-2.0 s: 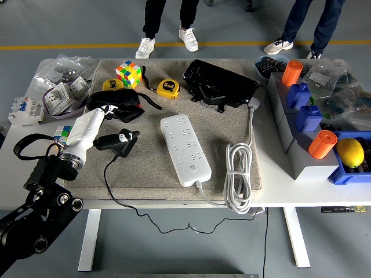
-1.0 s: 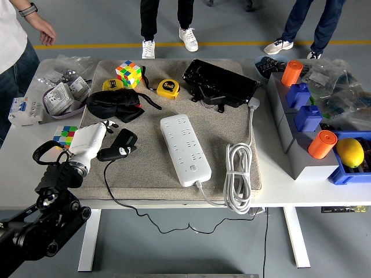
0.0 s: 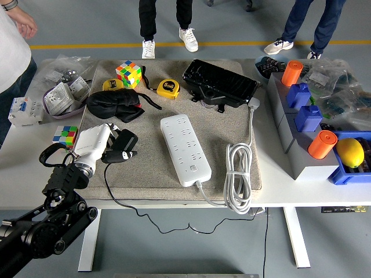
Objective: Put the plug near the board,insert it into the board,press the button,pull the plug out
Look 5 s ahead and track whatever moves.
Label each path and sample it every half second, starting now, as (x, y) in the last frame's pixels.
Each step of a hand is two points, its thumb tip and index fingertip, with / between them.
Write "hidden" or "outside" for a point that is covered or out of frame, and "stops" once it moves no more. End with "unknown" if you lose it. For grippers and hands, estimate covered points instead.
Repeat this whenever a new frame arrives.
black power adapter plug: (124, 142) (129, 140) (144, 137) (168, 139) (173, 139) (170, 141) (168, 143) (167, 144) (166, 145) stops
five-fingered robot hand: (136, 153)/(121, 133) (139, 150)/(127, 130) (153, 148)/(142, 127) (174, 153)/(168, 128) (178, 153)/(173, 128) (174, 154)/(171, 130) (173, 156)/(169, 132) (171, 157)/(168, 133) (170, 158)/(167, 134) (169, 158)/(167, 134) (168, 159)/(165, 135)
human hand on the left: (19, 31)/(24, 38) (2, 167)/(7, 173) (19, 154)/(27, 160) (108, 93)/(123, 102) (162, 101)/(181, 111) (164, 100)/(182, 111) (164, 100)/(183, 111) (164, 100)/(183, 112) (165, 99)/(184, 112) (167, 98)/(184, 111) (174, 101)/(188, 112)
human hand with wristwatch on the right: outside (81, 54)/(91, 57) (93, 65)/(115, 58) (95, 65)/(120, 58) (96, 65)/(120, 58) (97, 65)/(122, 58) stops

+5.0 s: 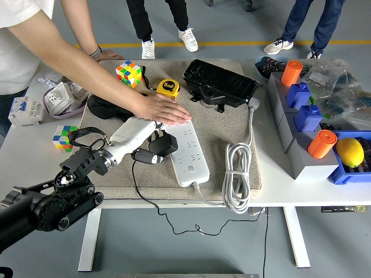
five-fingered robot hand: (168, 159)/(165, 135) (168, 159)/(165, 135) (166, 159)/(166, 132) (174, 157)/(174, 128) (179, 151)/(173, 122) (175, 158)/(167, 133) (177, 161)/(169, 137) (183, 162)/(174, 133) (189, 162)/(181, 135) (191, 160)/(183, 134) (188, 153)/(181, 126)

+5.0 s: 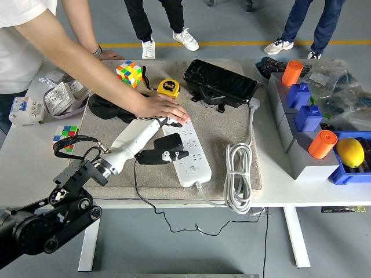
five-fingered robot hand: (188, 153)/(181, 126) (199, 161)/(194, 137) (187, 183)/(194, 154) (185, 193)/(197, 165) (187, 195)/(200, 168) (182, 195)/(196, 168) (181, 195)/(197, 167) (189, 184)/(199, 157) (197, 156)/(193, 135) (169, 121)/(169, 110) (154, 109)/(153, 98)

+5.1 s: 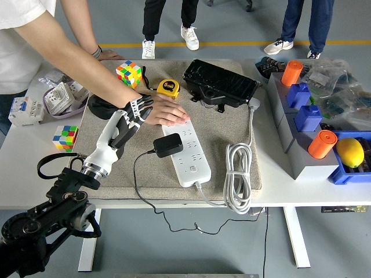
five-fingered robot hand: (152, 108)/(151, 96) (159, 107)/(158, 94) (181, 140)/(185, 119) (187, 181)/(198, 153) (186, 193)/(199, 166) (183, 196)/(196, 169) (182, 198)/(196, 170) (192, 175)/(197, 146) (195, 157)/(192, 126) (191, 152)/(185, 121) (179, 157)/(175, 128)

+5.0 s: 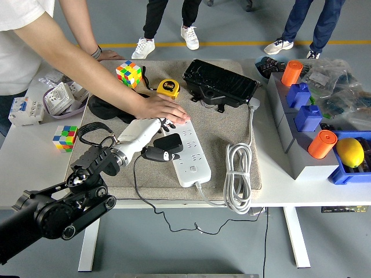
black power adapter plug: (168, 145) (168, 145) (169, 138) (154, 127) (128, 128) (128, 136) (127, 142) stops
five-fingered robot hand: (179, 157)/(175, 128) (176, 156)/(171, 133) (176, 151)/(172, 128) (161, 137)/(155, 116) (137, 138)/(126, 115) (136, 145)/(127, 126) (139, 147)/(128, 124) (120, 109)/(109, 92) (88, 84)/(82, 76) (70, 73)/(68, 70) (64, 69)/(65, 67)
human hand on the left: (176, 103)/(187, 112) (176, 103)/(187, 112) (176, 103)/(187, 112) (176, 103)/(187, 112) (176, 103)/(187, 112) (5, 24)/(11, 35) outside outside outside outside outside
human hand with wristwatch on the right: (97, 65)/(123, 58) (97, 65)/(123, 58) (97, 65)/(123, 58) (97, 65)/(123, 58) (97, 65)/(123, 58) (95, 58)/(123, 59) (34, 49)/(44, 49) outside outside outside outside

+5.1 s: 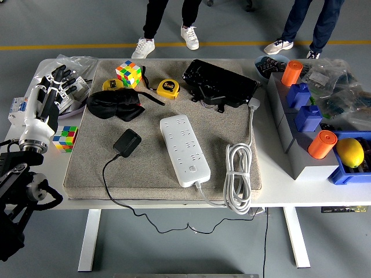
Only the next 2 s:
five-fingered robot hand: (63, 68)/(64, 66) (61, 66)/(65, 63) (60, 64)/(66, 61) (62, 63)/(69, 60) (62, 62)/(70, 59)

